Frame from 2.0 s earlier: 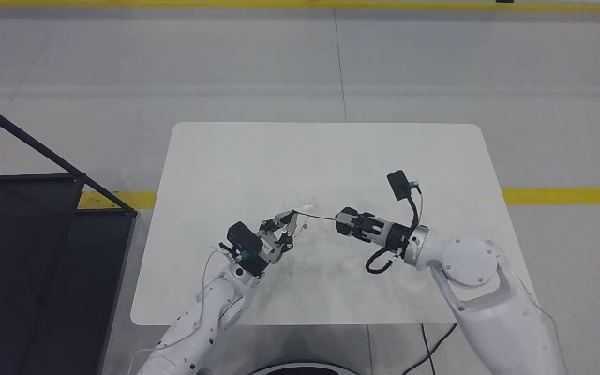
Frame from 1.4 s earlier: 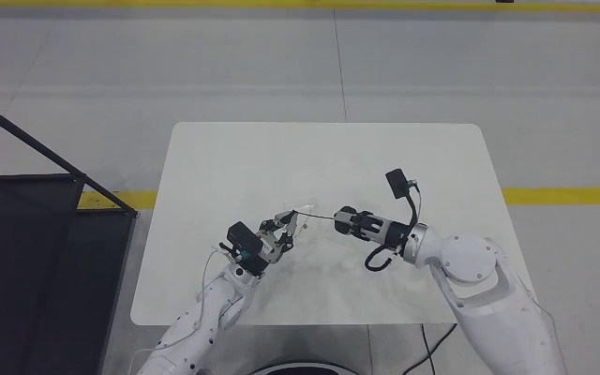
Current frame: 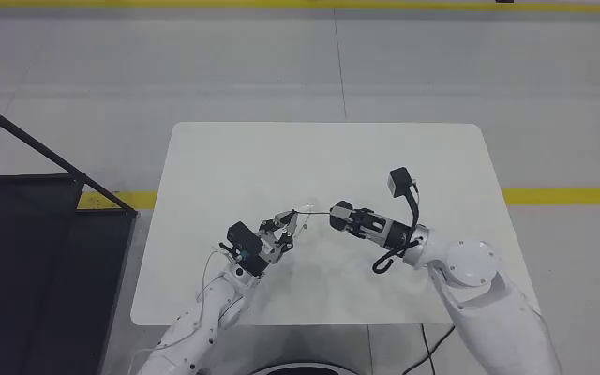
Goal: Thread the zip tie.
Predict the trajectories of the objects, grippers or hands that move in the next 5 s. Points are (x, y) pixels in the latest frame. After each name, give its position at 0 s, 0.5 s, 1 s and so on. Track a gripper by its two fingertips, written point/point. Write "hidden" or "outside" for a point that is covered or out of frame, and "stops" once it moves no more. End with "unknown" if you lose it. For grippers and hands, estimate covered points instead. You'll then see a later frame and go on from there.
black zip tie: (310, 214) (309, 213) (308, 210) (307, 211) (302, 212) (301, 210) (303, 211) (305, 213) (307, 213) (305, 215) (288, 202)
robot's left gripper: (295, 210)/(296, 210) (295, 210)/(296, 210) (295, 210)/(296, 210) (295, 209)/(295, 209) (290, 205)/(290, 206) (289, 204)/(290, 205) (294, 208)/(295, 208) (297, 210)/(298, 210) (299, 210)/(300, 210) (298, 209)/(298, 210) (284, 197)/(284, 197)
robot's right gripper: (330, 209)/(330, 209) (329, 208)/(329, 208) (329, 205)/(329, 205) (324, 211)/(324, 211) (320, 212)/(320, 212) (322, 210)/(322, 210) (321, 210)/(321, 210) (323, 207)/(323, 208) (324, 210)/(324, 210) (319, 210)/(319, 210) (332, 208)/(347, 223)

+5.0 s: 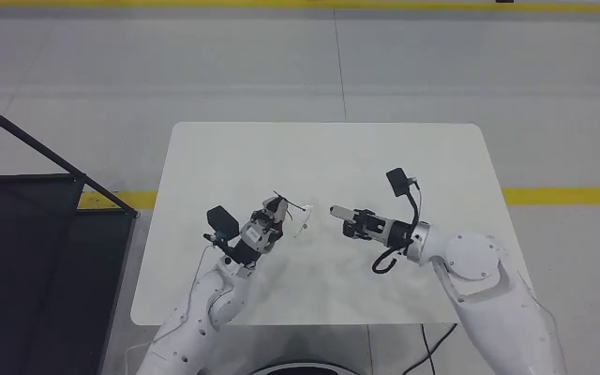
black zip tie: (288, 202) (286, 201) (295, 198) (304, 195) (304, 195) (304, 195) (305, 195) (307, 187) (311, 184) (314, 208) (316, 215)
robot's left gripper: (284, 197)/(284, 197) (282, 194)/(283, 194) (292, 190)/(292, 190) (302, 187)/(302, 187) (302, 188)/(302, 188) (302, 188)/(303, 188) (303, 189)/(304, 189) (296, 186)/(310, 193) (265, 191)/(288, 209) (264, 193)/(271, 209) (287, 204)/(277, 205)
robot's right gripper: (332, 208)/(347, 223) (327, 213)/(342, 226) (326, 213)/(336, 222) (317, 202)/(326, 208) (307, 211)/(314, 212) (309, 211)/(311, 211) (311, 210)/(311, 210) (315, 208)/(315, 208) (324, 206)/(324, 206) (336, 234)/(336, 234) (336, 236)/(336, 236)

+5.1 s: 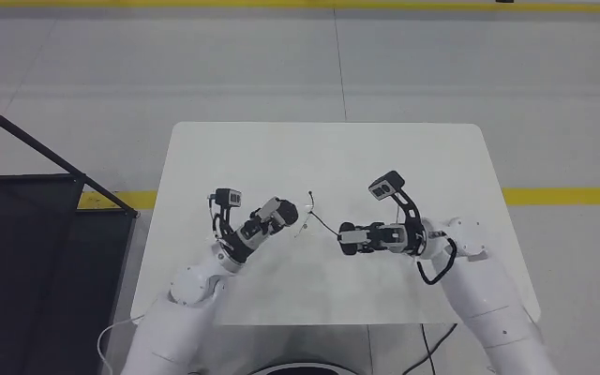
black zip tie: (317, 216) (312, 213) (307, 211) (305, 210) (307, 210) (317, 214) (326, 216) (331, 217) (325, 214) (323, 212) (322, 206)
robot's left gripper: (293, 207)/(275, 201) (308, 219)/(281, 204) (305, 212)/(291, 205) (302, 211)/(290, 205) (299, 208)/(298, 208) (299, 212)/(299, 212) (301, 224)/(300, 224) (296, 228)/(296, 227) (294, 222)/(287, 220) (248, 213)/(219, 215) (247, 214)/(220, 217)
robot's right gripper: (338, 237)/(337, 237) (332, 234)/(332, 234) (328, 230)/(328, 230) (327, 231)/(327, 231) (327, 231)/(327, 231) (340, 219)/(339, 219) (358, 210)/(358, 210) (367, 208)/(366, 208) (352, 219)/(351, 219) (335, 227)/(335, 227) (333, 222)/(333, 222)

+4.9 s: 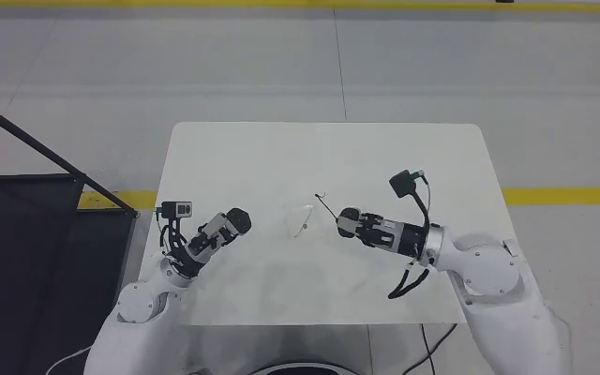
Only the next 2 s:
black zip tie: (324, 203) (310, 217) (310, 213) (310, 211) (306, 210)
robot's right gripper: (336, 220)/(336, 219) (321, 237)/(321, 237) (312, 235)/(312, 234) (305, 234)/(308, 231) (303, 235)/(309, 230)

